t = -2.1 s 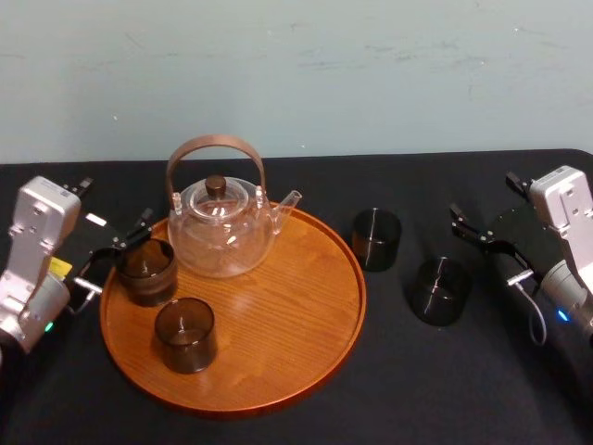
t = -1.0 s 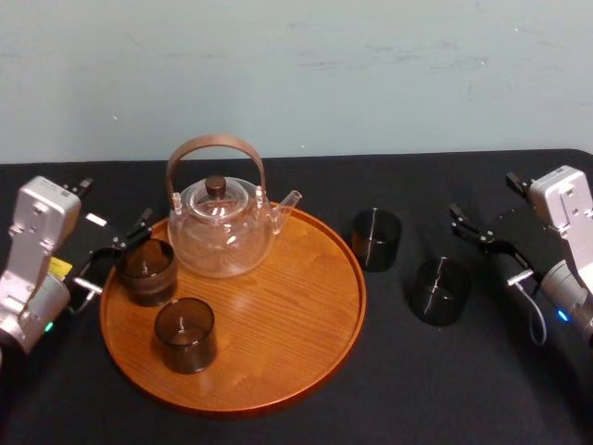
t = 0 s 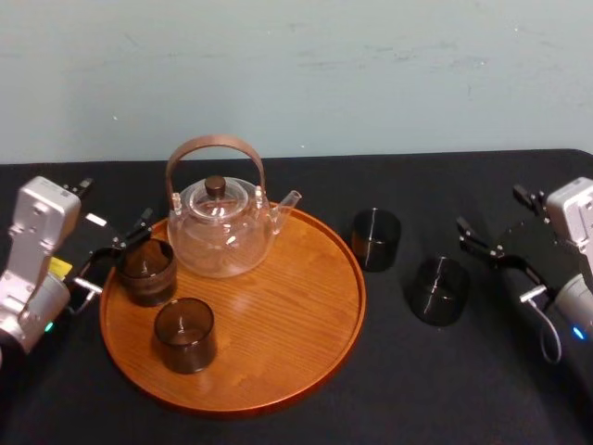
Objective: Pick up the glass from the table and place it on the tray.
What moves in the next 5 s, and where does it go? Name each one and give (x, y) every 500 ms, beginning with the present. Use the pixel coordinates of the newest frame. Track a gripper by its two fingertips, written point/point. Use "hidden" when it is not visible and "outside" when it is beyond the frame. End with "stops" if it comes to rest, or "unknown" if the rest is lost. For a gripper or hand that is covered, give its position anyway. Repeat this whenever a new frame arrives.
smoky glass cup: (440, 291) (440, 291) (440, 291) (440, 291) (440, 291) (440, 291) (441, 290) (439, 288) (436, 285) (433, 282) (392, 285)
robot's right gripper: (462, 218)/(515, 190) (447, 254)/(497, 224) (430, 282)/(478, 251) (428, 297)/(475, 266) (430, 304)/(476, 274) (431, 306)/(477, 278) (421, 293)/(466, 265) (406, 292)/(449, 265) (407, 291)/(447, 266) (407, 287)/(447, 262) (376, 287)/(415, 255)

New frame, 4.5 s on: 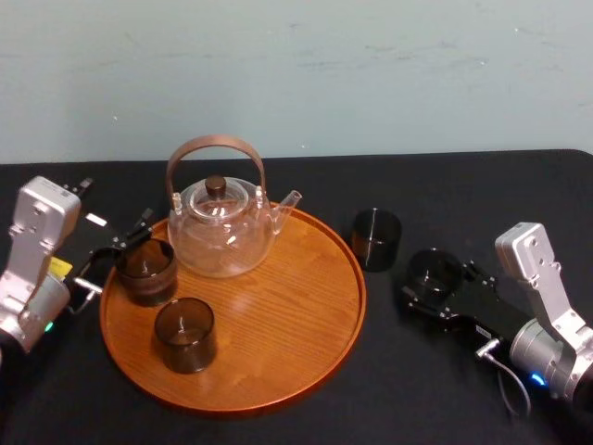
smoky glass cup: (433, 282) (392, 285) (355, 292) (322, 302) (290, 312) (278, 322) stops
robot's right gripper: (407, 287)/(447, 262) (376, 287)/(415, 255) (318, 303)/(354, 265) (283, 310)/(317, 271) (261, 326)/(294, 286) (253, 337)/(285, 297) (250, 343)/(282, 303) (251, 346)/(285, 302) (257, 333)/(293, 287) (263, 325)/(299, 277) (293, 306)/(332, 259)

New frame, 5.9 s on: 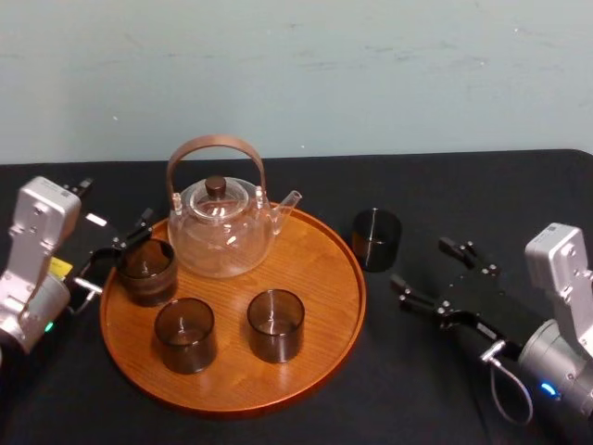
robot's right gripper: (396, 274)/(442, 241) (413, 256)/(459, 229) (392, 250)/(436, 223) (377, 251)/(419, 224) (369, 245)/(409, 218) (361, 242)/(401, 215) (358, 241)/(397, 215) (355, 240)/(394, 214) stops

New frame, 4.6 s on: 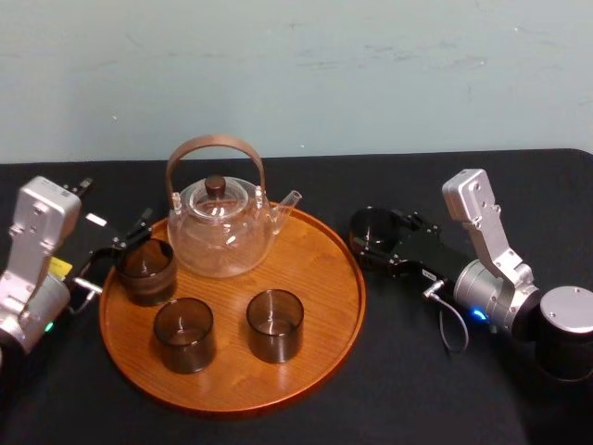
smoky glass cup: (373, 237) (375, 237) (383, 227) (375, 224) (356, 228) (341, 232) (336, 235) (328, 236) (315, 243) (310, 254) (310, 259)
robot's right gripper: (357, 238)/(392, 215) (359, 237)/(394, 214) (368, 226)/(404, 203) (364, 218)/(401, 192) (342, 226)/(377, 196) (324, 237)/(358, 206) (321, 239)/(356, 208) (313, 238)/(347, 207) (297, 247)/(329, 215) (295, 258)/(326, 226) (295, 261)/(327, 230)

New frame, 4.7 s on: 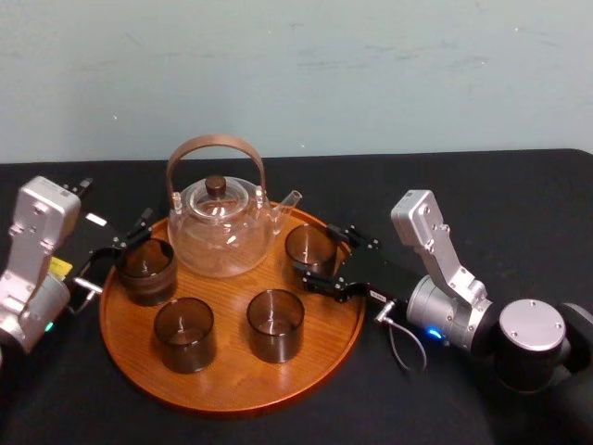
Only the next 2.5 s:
robot's right gripper: (295, 261)/(327, 230) (295, 262)/(328, 229) (294, 263)/(330, 228) (296, 255)/(333, 219) (328, 228)/(370, 190) (390, 223)/(437, 190)

